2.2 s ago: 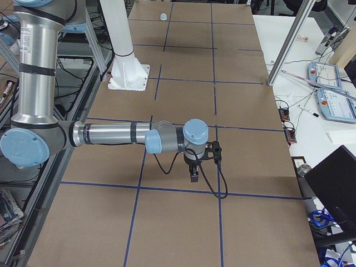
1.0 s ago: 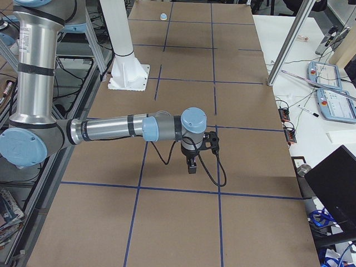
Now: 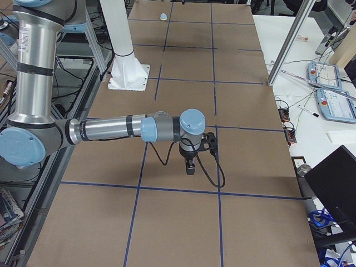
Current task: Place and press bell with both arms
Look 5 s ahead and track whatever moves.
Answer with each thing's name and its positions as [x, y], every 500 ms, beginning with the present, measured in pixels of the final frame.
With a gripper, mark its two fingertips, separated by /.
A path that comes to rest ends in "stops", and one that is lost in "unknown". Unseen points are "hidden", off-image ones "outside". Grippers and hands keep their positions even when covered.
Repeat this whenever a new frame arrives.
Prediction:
small blue and white bell: [164, 17] [164, 17] [164, 17] [164, 17] [164, 17] [164, 17] [164, 17] [168, 20] [176, 33] [184, 47] [199, 66]
robot's left gripper: [186, 1]/[183, 5] [176, 6]/[174, 10] [171, 12]/[170, 16] [167, 15]/[165, 20] [165, 15]/[164, 20] [164, 16]/[162, 21] [163, 18]/[162, 21] [167, 21]/[166, 24] [172, 36]/[172, 37] [182, 49]/[183, 51] [199, 67]/[200, 71]

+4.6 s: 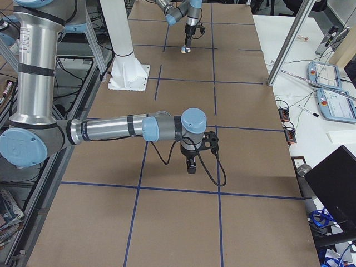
small blue and white bell: [186, 50] [201, 69] [205, 77] [205, 79] [204, 80] [204, 80] hidden hidden [204, 80] stops
robot's left gripper: [185, 51]/[185, 53] [201, 69]/[202, 74] [205, 76]/[206, 82] [204, 77]/[205, 83] [203, 78]/[205, 84] [206, 74]/[208, 82] [212, 59]/[215, 64] [205, 41]/[208, 46] [201, 32]/[202, 37] [199, 27]/[200, 32] [197, 25]/[198, 30]
robot's right gripper: [187, 152]/[190, 170] [187, 151]/[190, 169] [186, 149]/[190, 167] [187, 149]/[190, 167] [186, 148]/[190, 166] [192, 141]/[195, 158] [202, 116]/[205, 131] [203, 87]/[203, 100] [204, 72]/[202, 81] [203, 72]/[203, 73] [204, 75]/[204, 75]

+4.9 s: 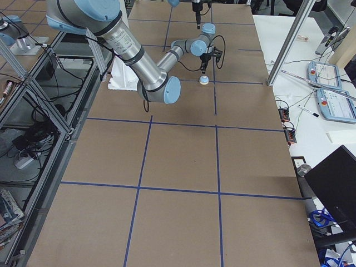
robot's left gripper: [198, 25]/[198, 30] [197, 25]/[198, 29] [197, 24]/[197, 29] [197, 24]/[197, 29] [196, 24]/[197, 29] [198, 18]/[197, 24] [201, 4]/[198, 9] outside outside stops
robot's right gripper: [203, 74]/[203, 74] [204, 76]/[204, 76] [203, 78]/[203, 78] [207, 71]/[207, 71] [208, 76]/[208, 76] [211, 101]/[211, 102] [206, 137]/[207, 147] [194, 150]/[196, 169] [186, 157]/[189, 176] [185, 162]/[188, 181] [185, 163]/[188, 182]

